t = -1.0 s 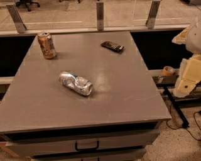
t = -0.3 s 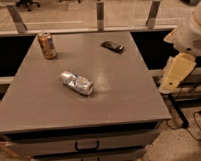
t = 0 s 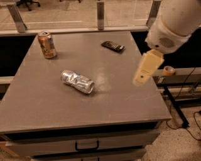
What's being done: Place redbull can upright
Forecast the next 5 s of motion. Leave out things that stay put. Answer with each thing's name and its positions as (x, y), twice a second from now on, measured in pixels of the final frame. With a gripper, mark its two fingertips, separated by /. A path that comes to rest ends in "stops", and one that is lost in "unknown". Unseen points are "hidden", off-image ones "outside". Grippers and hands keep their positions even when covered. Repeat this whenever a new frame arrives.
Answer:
dented silver Red Bull can: (78, 82) (78, 82) (77, 82) (77, 82) (77, 82) (77, 82) (77, 82) (77, 82) (79, 81) (84, 69) (85, 59)
robot gripper with yellow fingers: (137, 83)/(147, 40) (110, 75)/(129, 45) (95, 72)/(119, 48) (87, 71)/(114, 50) (77, 74)/(107, 53) (68, 80)/(99, 56) (63, 88)/(92, 60) (64, 89)/(88, 65) (70, 86)/(82, 73) (75, 73)/(86, 61) (77, 61)/(86, 50)

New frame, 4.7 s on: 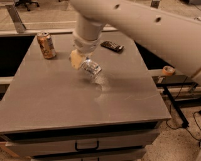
dented silver Red Bull can: (85, 64) (85, 56) (87, 52) (89, 51) (88, 50) (89, 51) (90, 54) (93, 56) (94, 58) stops
robot gripper with yellow fingers: (76, 68)/(87, 57) (77, 57)/(85, 47) (79, 52)/(87, 43) (81, 51)/(88, 42) (81, 51)/(87, 41) (82, 52)/(89, 42) (85, 55)/(91, 44) (88, 57)/(95, 47) (91, 61)/(97, 48) (98, 67)/(99, 47) (106, 66)/(107, 39)

